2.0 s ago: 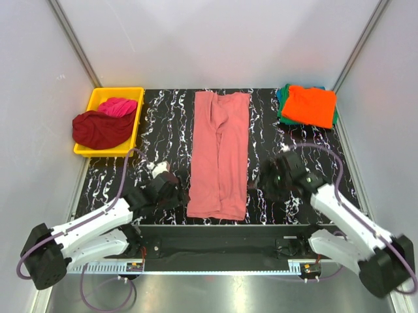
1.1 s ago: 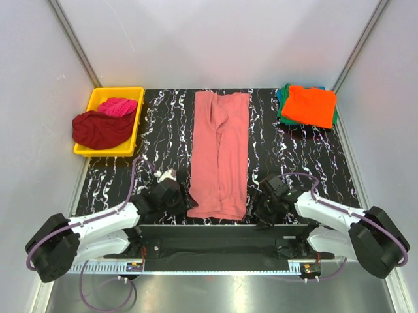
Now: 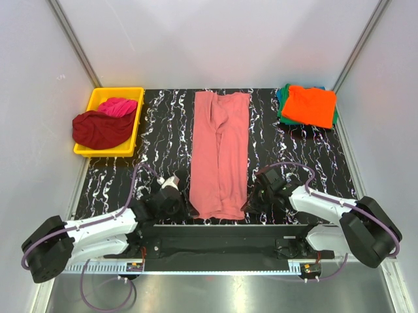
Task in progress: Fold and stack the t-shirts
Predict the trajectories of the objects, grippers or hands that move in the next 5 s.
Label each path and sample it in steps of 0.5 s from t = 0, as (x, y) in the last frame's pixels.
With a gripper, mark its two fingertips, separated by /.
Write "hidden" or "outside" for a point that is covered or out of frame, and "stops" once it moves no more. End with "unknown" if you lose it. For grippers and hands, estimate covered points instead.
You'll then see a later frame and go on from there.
salmon pink t-shirt: (219, 156) (220, 158) (222, 157) (222, 144) (223, 136) stops
robot's left gripper: (192, 215)/(198, 213) (194, 217)/(194, 217) (194, 214)/(194, 214) (191, 177)/(191, 176) (195, 141)/(195, 141) (191, 119)/(203, 116) (175, 156)/(189, 151) (179, 172)/(191, 168) (182, 174)/(194, 169) (188, 173)/(196, 169) (195, 171)/(195, 171)
robot's right gripper: (242, 209)/(242, 210) (245, 210)/(245, 210) (250, 206)/(250, 206) (248, 170)/(248, 170) (253, 147)/(253, 147) (246, 112)/(261, 121) (250, 152)/(263, 161) (244, 165)/(255, 173) (248, 171)/(249, 173) stops

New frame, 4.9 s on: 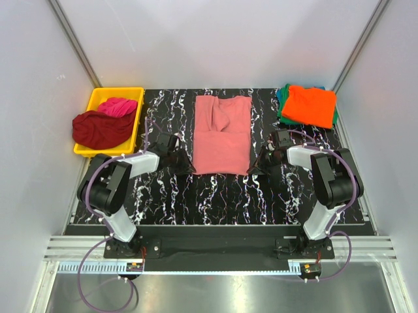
salmon pink t-shirt: (222, 135) (220, 145) (220, 163) (219, 159) (218, 158) (218, 153) (221, 144) (224, 139) (224, 139) (223, 139) (220, 139)
robot's left gripper: (193, 171)/(195, 170) (196, 181)/(196, 181) (191, 193)/(191, 193) (184, 165)/(184, 165) (184, 146)/(185, 146) (187, 133)/(187, 133) (193, 115)/(195, 115) (185, 122)/(202, 116) (159, 151)/(179, 147) (142, 171)/(163, 166) (132, 173)/(155, 168)
robot's right gripper: (248, 172)/(248, 172) (250, 178)/(250, 178) (256, 183)/(256, 183) (256, 161)/(256, 161) (250, 146)/(250, 146) (248, 137)/(248, 137) (252, 128)/(252, 128) (259, 121)/(272, 133) (251, 131)/(264, 141) (244, 130)/(252, 135) (244, 134)/(244, 134)

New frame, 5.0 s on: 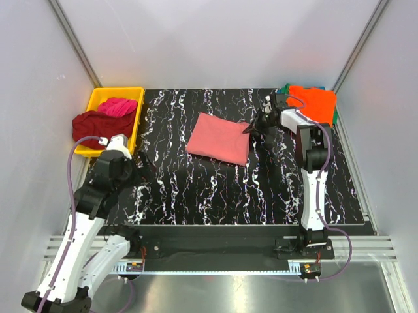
salmon pink t-shirt: (219, 139) (258, 119) (288, 98) (291, 97) (298, 94) (306, 94) (309, 98) stops
robot's left gripper: (132, 174)/(155, 168) (131, 173)/(154, 167) (132, 174)/(155, 168) (133, 174)/(156, 169) (133, 174)/(156, 169) (134, 175)/(156, 169) (135, 175)/(157, 169) (134, 175)/(156, 169) (132, 173)/(155, 168) (132, 173)/(155, 168) (123, 167)/(146, 158)
robot's right gripper: (245, 133)/(245, 133) (273, 102)/(273, 102) (296, 78)/(296, 78) (306, 73)/(306, 73) (312, 73)/(312, 73) (325, 72)/(325, 72) (329, 85)/(343, 91) (339, 69)/(355, 81) (315, 75)/(329, 90) (231, 162)/(246, 167) (231, 174)/(245, 179)

